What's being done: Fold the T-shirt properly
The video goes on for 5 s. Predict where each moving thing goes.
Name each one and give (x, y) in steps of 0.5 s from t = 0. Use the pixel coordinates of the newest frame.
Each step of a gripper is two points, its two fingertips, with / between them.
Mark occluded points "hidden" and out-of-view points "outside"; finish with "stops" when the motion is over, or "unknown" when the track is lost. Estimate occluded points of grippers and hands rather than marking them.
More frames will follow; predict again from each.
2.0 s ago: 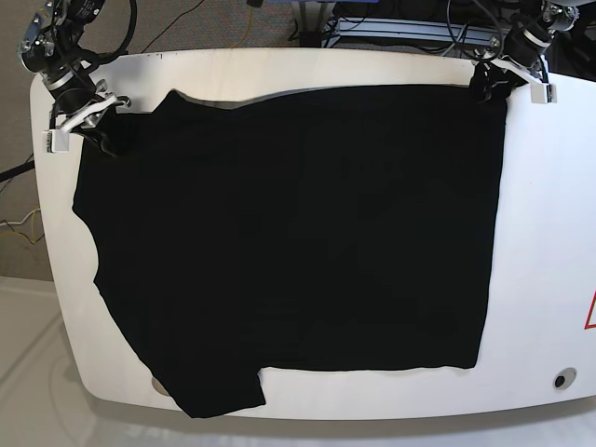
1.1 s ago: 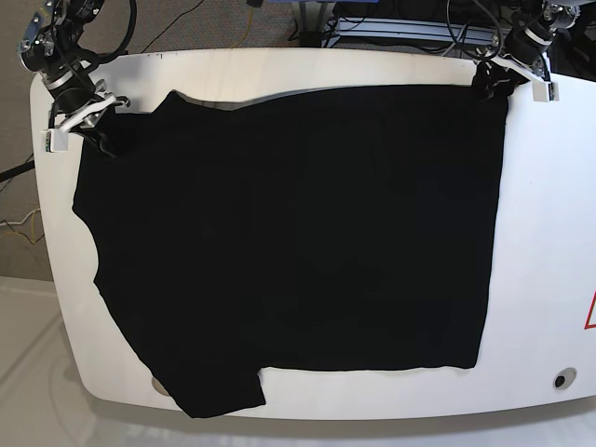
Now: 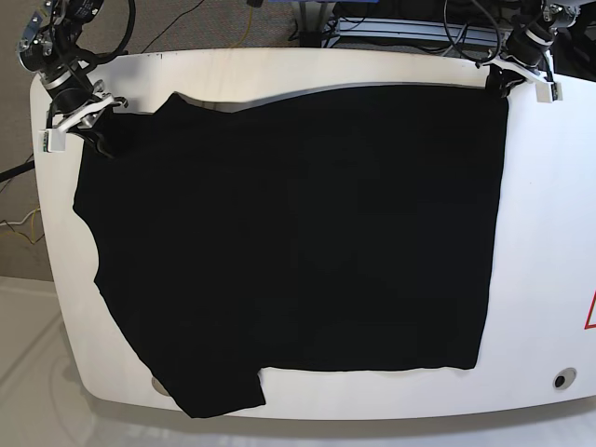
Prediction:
black T-shirt: (292, 239) (292, 240) (292, 245) (296, 246) (297, 250) stops
robot's left gripper: (496, 100)/(496, 100) (498, 108)/(498, 108) (502, 120)/(501, 120) (508, 159)/(508, 159) (513, 183)/(513, 183) (513, 190)/(513, 190) (525, 186)/(517, 188) (519, 184)/(503, 185) (514, 196)/(513, 196) (514, 170)/(493, 175) (496, 163)/(476, 167)
robot's right gripper: (115, 156)/(114, 156) (114, 156)/(112, 156) (114, 169)/(112, 169) (130, 193)/(128, 193) (119, 212)/(117, 212) (120, 215)/(118, 215) (116, 216)/(115, 216) (119, 219)/(117, 219) (132, 233)/(130, 233) (127, 225)/(118, 225) (125, 224)/(112, 224)

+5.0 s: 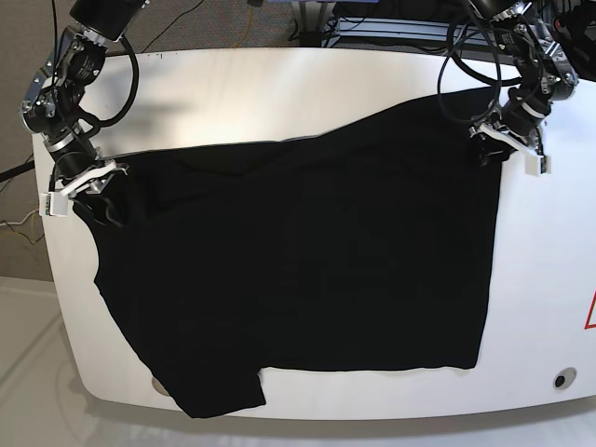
robot's left gripper: (496, 163)/(476, 167) (484, 165)/(466, 168) (506, 150)/(482, 153) (506, 148)/(482, 150) (520, 130)/(494, 133) (532, 116)/(506, 119) (539, 131)/(511, 131) (535, 126)/(507, 127) (523, 126)/(498, 128) (519, 132)/(497, 134) (523, 136)/(494, 137)
robot's right gripper: (125, 224)/(112, 224) (132, 218)/(116, 219) (136, 213)/(119, 213) (119, 208)/(98, 207) (120, 198)/(100, 197) (130, 176)/(110, 176) (149, 169)/(129, 169) (144, 174)/(125, 172) (140, 170)/(121, 168) (140, 169)/(120, 167) (141, 164)/(122, 161)

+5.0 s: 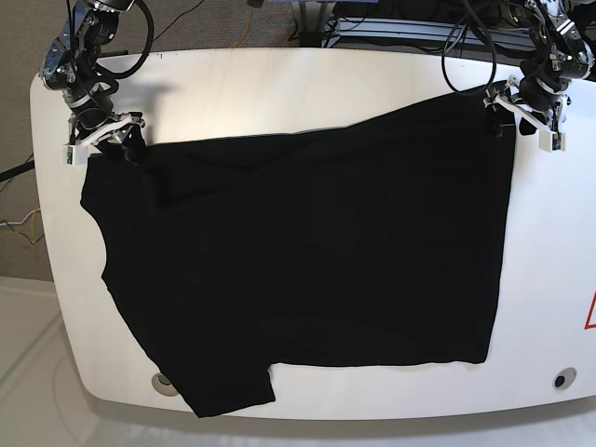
robot's left gripper: (523, 136)/(494, 137) (524, 135)/(496, 138) (521, 130)/(501, 134) (513, 128)/(502, 131) (512, 130)/(493, 133) (501, 131)/(501, 131) (503, 132)/(502, 132) (504, 124)/(504, 124) stops
robot's right gripper: (141, 164)/(122, 161) (143, 163)/(124, 160) (140, 163)/(121, 160) (141, 162)/(122, 159) (141, 161)/(122, 158) (139, 160)/(121, 157) (138, 158)/(120, 155) (137, 164)/(120, 160) (148, 165)/(130, 161) (162, 164)/(144, 162) (145, 159)/(145, 159)

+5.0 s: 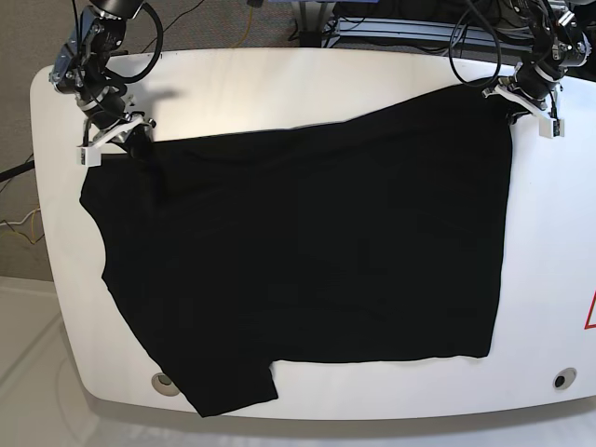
black T-shirt: (308, 242) (277, 221) (262, 198) (263, 201) (264, 203) (264, 205) (264, 201) stops
robot's left gripper: (505, 124)/(504, 124) (505, 113)/(505, 113) (505, 106)/(505, 106) (507, 111)/(507, 111) (509, 117)/(508, 117) (518, 111)/(499, 111) (524, 114)/(504, 115) (523, 121)/(515, 121) (495, 130)/(494, 130) (503, 129)/(502, 129) (529, 91)/(509, 91)
robot's right gripper: (145, 159)/(145, 159) (104, 131)/(103, 130) (83, 96)/(82, 95) (84, 114)/(83, 113) (87, 129)/(86, 129) (89, 119)/(75, 114) (84, 122)/(64, 115) (83, 143)/(65, 140) (107, 147)/(99, 145) stops

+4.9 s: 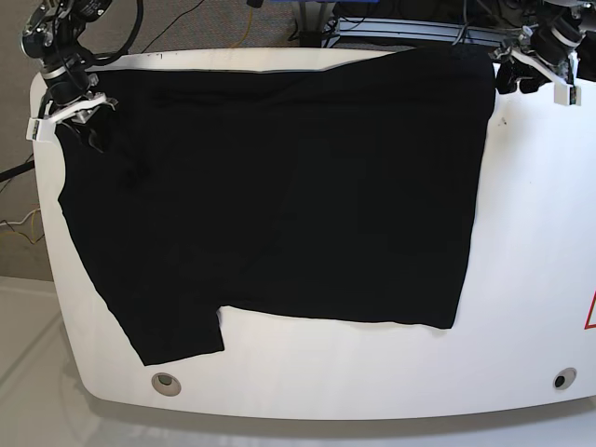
black T-shirt: (264, 197) (264, 197) (264, 197) (264, 197) (264, 197) (264, 197) (264, 193) (264, 193) (262, 196) (258, 202) (259, 209)
robot's left gripper: (524, 93)/(505, 93) (525, 88)/(505, 87) (504, 89)/(484, 89) (496, 93)/(477, 94) (483, 90)/(464, 89) (465, 90)/(447, 89) (449, 67)/(448, 67) (457, 72)/(456, 71) (456, 98)/(454, 98) (457, 131)/(456, 131) (491, 163)/(490, 163)

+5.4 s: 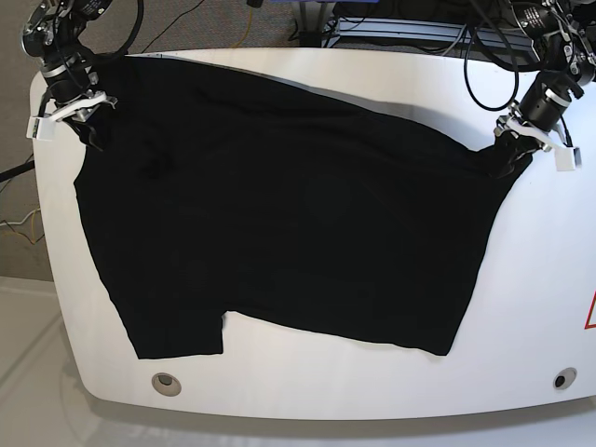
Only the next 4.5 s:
black T-shirt: (266, 214) (266, 215) (265, 215) (264, 217) (263, 220) (262, 223) (261, 224) stops
robot's left gripper: (500, 176)/(499, 176) (495, 183)/(495, 183) (493, 185)/(492, 185) (486, 188)/(485, 189) (484, 201)/(483, 201) (488, 219)/(488, 219) (494, 230)/(493, 231) (490, 222)/(489, 222) (487, 226)/(485, 227) (487, 234)/(464, 238)
robot's right gripper: (105, 149)/(97, 147) (105, 149)/(97, 147) (127, 153)/(118, 153) (149, 140)/(139, 141) (151, 129)/(144, 129) stops

